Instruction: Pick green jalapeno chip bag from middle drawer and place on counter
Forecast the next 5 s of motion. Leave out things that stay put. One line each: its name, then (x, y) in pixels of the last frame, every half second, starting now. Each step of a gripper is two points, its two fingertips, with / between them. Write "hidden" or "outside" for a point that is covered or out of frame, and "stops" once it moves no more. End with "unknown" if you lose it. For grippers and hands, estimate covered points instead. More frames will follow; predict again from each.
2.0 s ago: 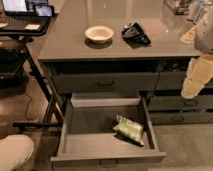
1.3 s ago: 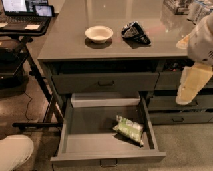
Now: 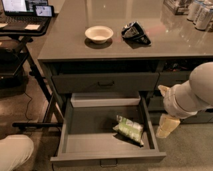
robot gripper with yellow fingers: (160, 136)/(159, 87) (157, 135)/(155, 89) (149, 134)/(150, 93) (140, 134)/(144, 98) (133, 133)/(139, 101) (132, 133)/(138, 102) (130, 134)/(135, 104) (129, 136)/(134, 108) (127, 138)/(133, 112) (127, 136)/(133, 115) (128, 135)/(133, 119)

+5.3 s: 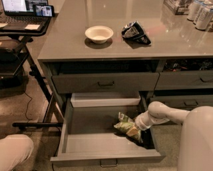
green jalapeno chip bag: (130, 128) (130, 126) (129, 125) (129, 121) (131, 103) (131, 102) (126, 91) (119, 74) (111, 57) (115, 44) (120, 39)
robot gripper with yellow fingers: (128, 134)/(133, 121) (129, 133)/(133, 119) (130, 132)/(132, 117) (131, 128)/(132, 112) (132, 112)/(132, 92) (131, 111)/(132, 92) (126, 99)/(127, 80) (119, 83)/(120, 63) (112, 66)/(113, 45) (116, 53)/(118, 33) (121, 48)/(122, 28)

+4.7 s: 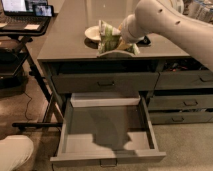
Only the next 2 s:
green jalapeno chip bag: (117, 40) (122, 39) (125, 41) (126, 40) (127, 38)
robot gripper with yellow fingers: (118, 49)/(119, 29) (122, 47)/(123, 28) (126, 48)/(127, 29) (127, 51)/(126, 27) (130, 59)/(126, 20)

